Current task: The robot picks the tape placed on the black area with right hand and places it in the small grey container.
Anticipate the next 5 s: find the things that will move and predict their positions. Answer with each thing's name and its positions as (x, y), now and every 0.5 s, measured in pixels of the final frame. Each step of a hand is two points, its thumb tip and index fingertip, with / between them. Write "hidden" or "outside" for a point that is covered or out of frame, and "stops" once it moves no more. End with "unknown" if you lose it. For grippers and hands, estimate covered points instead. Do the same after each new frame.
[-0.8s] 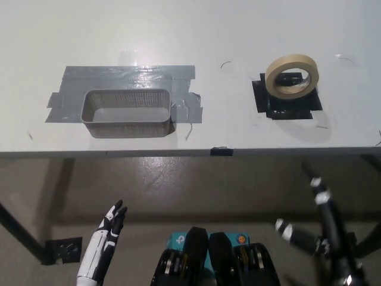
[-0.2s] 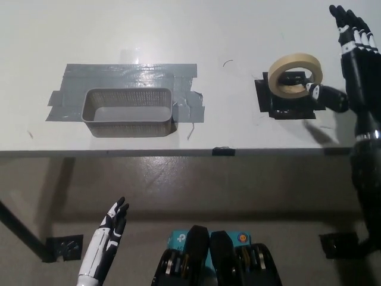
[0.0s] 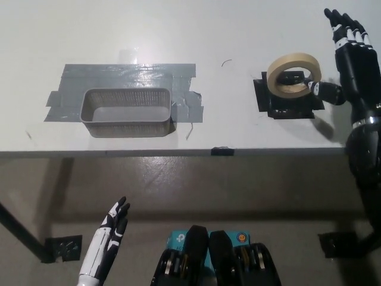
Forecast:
beige masking tape roll: (293, 76) (293, 76) (293, 76) (293, 76) (298, 68) (296, 46) (254, 28) (136, 40) (127, 79) (141, 97) (141, 96)
left robot hand: (126, 219)/(124, 198) (129, 219)/(127, 197) (131, 220)/(129, 199) (132, 222)/(130, 200) (133, 223)/(131, 201) (132, 222)/(130, 200) (131, 217)/(130, 195) (139, 213)/(137, 189) (154, 217)/(152, 192) (160, 220)/(158, 192) (160, 220)/(157, 193)
right robot hand: (303, 80)/(326, 10) (301, 83)/(316, 20) (292, 78)/(303, 16) (292, 78)/(297, 23) (299, 69)/(300, 32) (294, 39)/(295, 16) (257, 18)/(259, 0) (145, 33)/(126, 2) (128, 73)/(111, 39) (143, 91)/(130, 68) (165, 110)/(158, 67)

